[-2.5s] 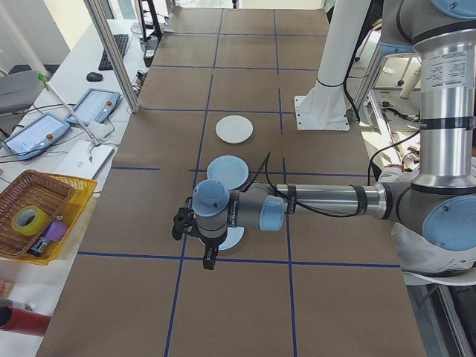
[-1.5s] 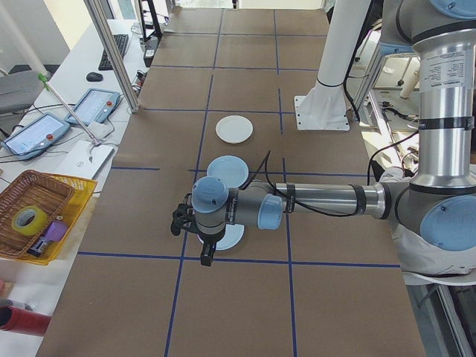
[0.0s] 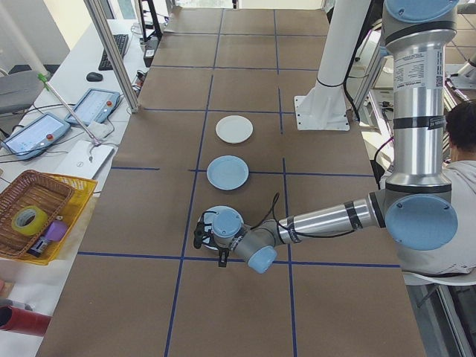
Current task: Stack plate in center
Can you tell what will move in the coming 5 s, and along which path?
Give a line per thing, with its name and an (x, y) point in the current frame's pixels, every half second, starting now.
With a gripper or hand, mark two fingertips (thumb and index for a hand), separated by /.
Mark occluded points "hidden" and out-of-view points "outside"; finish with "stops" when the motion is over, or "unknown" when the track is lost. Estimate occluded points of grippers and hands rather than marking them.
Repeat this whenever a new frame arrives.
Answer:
light blue plate: (221, 228) (221, 228) (227, 223) (236, 216) (226, 195) (225, 184) (225, 175) (226, 170) stops
gripper: (222, 266)/(223, 248) (222, 264)/(224, 249) (225, 254)/(226, 244) (228, 240)/(229, 235) (222, 219)/(223, 214) (222, 207)/(223, 202) (222, 195)/(223, 191) (223, 190)/(224, 185) (225, 191)/(226, 185) (225, 178)/(225, 166) (231, 162)/(231, 150)
hand: outside (454, 137)/(460, 128) (454, 136)/(460, 128) (453, 135)/(458, 128) (454, 135)/(458, 129) (450, 135)/(453, 128) (445, 135)/(448, 127) (442, 135)/(445, 126) outside outside outside

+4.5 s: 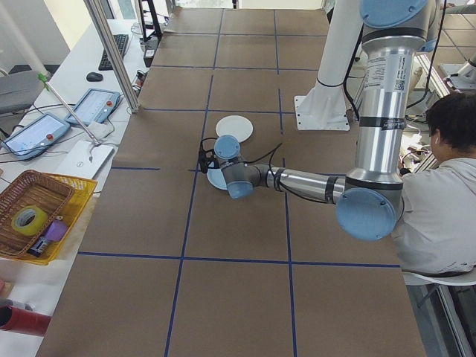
white plate: (234, 129) (234, 129) (234, 129) (234, 129) (234, 129) (235, 127) (235, 125) (234, 125) (234, 147) (233, 162) (230, 169)
gripper: (225, 177)/(225, 165) (231, 161)/(232, 149) (235, 150)/(236, 139) (236, 149)/(237, 139) (237, 147)/(238, 140) (238, 145)/(238, 139) (238, 142)/(238, 138) (236, 143)/(236, 139) (235, 167)/(235, 163) (232, 184)/(233, 179) (229, 191)/(229, 185)

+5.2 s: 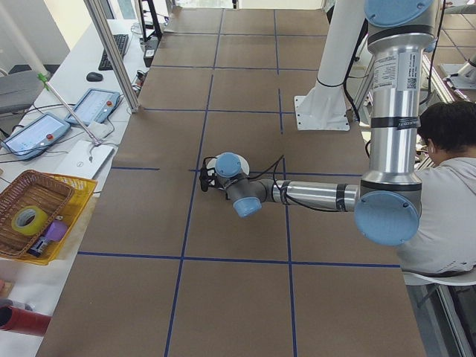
gripper: (227, 193)/(228, 186) (226, 195)/(227, 185) (225, 197)/(226, 185) (220, 211)/(221, 198) (215, 227)/(217, 214) (210, 241)/(212, 228) (205, 251)/(207, 240) (201, 261)/(203, 251) stops

